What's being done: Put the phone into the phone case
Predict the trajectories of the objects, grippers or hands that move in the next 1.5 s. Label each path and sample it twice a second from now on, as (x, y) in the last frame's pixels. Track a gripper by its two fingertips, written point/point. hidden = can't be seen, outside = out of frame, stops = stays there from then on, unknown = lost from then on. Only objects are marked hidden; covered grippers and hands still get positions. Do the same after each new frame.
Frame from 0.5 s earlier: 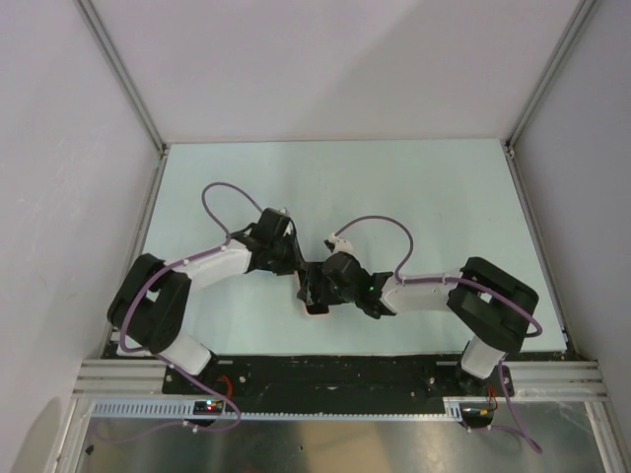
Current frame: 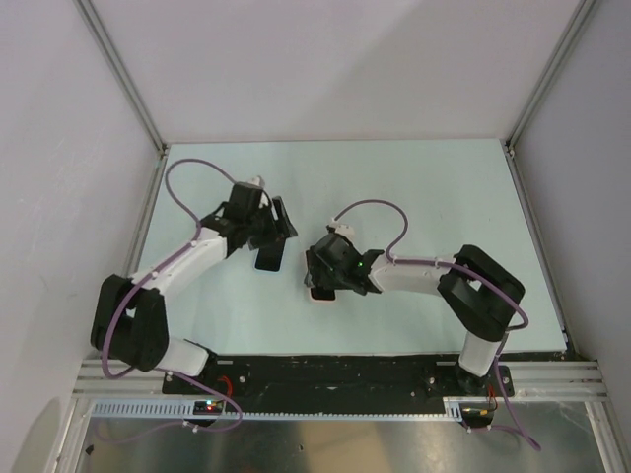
black phone: (321, 277) (324, 254) stops
pink phone case: (321, 278) (324, 255) stops
robot's left gripper: (274, 242)/(296, 234) (262, 239)/(288, 229) (259, 243)/(287, 234) (254, 250)/(284, 242)
robot's right gripper: (310, 280)/(333, 281) (312, 258)/(338, 261) (319, 252)/(349, 254) (357, 254)/(388, 259)

